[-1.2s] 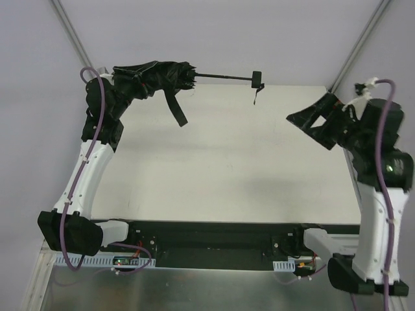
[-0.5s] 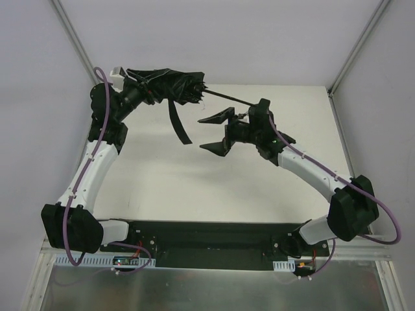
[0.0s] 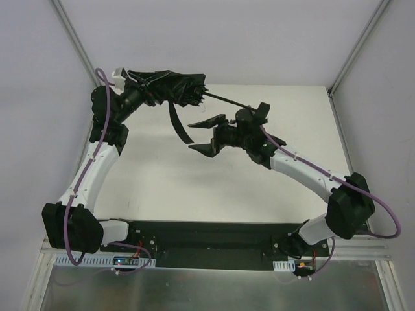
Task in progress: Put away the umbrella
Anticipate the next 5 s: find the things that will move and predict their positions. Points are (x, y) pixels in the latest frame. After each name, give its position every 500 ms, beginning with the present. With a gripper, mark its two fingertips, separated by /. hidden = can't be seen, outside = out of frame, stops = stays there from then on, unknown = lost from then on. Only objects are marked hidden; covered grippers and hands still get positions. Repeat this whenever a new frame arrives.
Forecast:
black folding umbrella: (184, 91) (186, 102) (189, 134) (189, 161) (188, 174) (187, 186) (186, 191) (186, 190) (187, 189) (188, 185) (186, 181)
robot's left gripper: (173, 79)/(170, 71) (174, 80)/(170, 72) (178, 134)/(177, 126) (178, 162)/(180, 154) (176, 175)/(180, 168) (175, 186)/(181, 182) (177, 188)/(183, 185) (178, 187)/(184, 184) (178, 184)/(184, 182) (176, 180)/(183, 177) (176, 178)/(183, 175)
robot's right gripper: (188, 127)/(189, 145) (183, 134)/(183, 134) (199, 108)/(199, 108) (189, 131)/(189, 131) (186, 154)/(186, 154) (181, 176)/(181, 176) (182, 180)/(182, 180) (177, 185)/(177, 185) (177, 185)/(177, 185) (178, 184)/(178, 183) (177, 191)/(177, 188)

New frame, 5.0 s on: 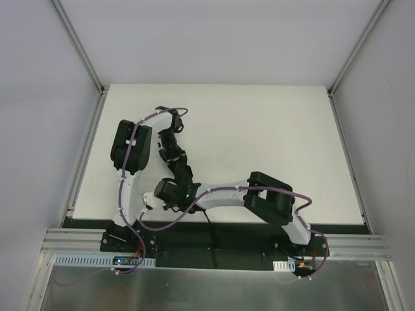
black folding umbrella: (186, 181) (183, 176) (178, 172) (174, 168) (181, 163) (202, 158) (210, 153) (227, 144) (287, 121) (320, 129) (320, 129)
robot's left gripper: (176, 178)/(183, 175) (176, 172)/(182, 169) (155, 121)/(162, 116) (157, 133)/(165, 131) (168, 159)/(175, 157) (205, 148)/(210, 146) (216, 145)/(219, 143) (190, 141)/(199, 130) (177, 159)/(188, 149) (176, 151)/(188, 144) (177, 139)/(191, 133)
robot's right gripper: (178, 191)/(177, 188) (183, 196)/(188, 178) (228, 161)/(242, 152) (237, 164)/(251, 157) (246, 172)/(261, 166) (219, 179)/(233, 176) (205, 169)/(216, 165) (217, 159)/(224, 159) (281, 126)/(288, 130) (296, 125)/(316, 134) (277, 152)/(301, 157)

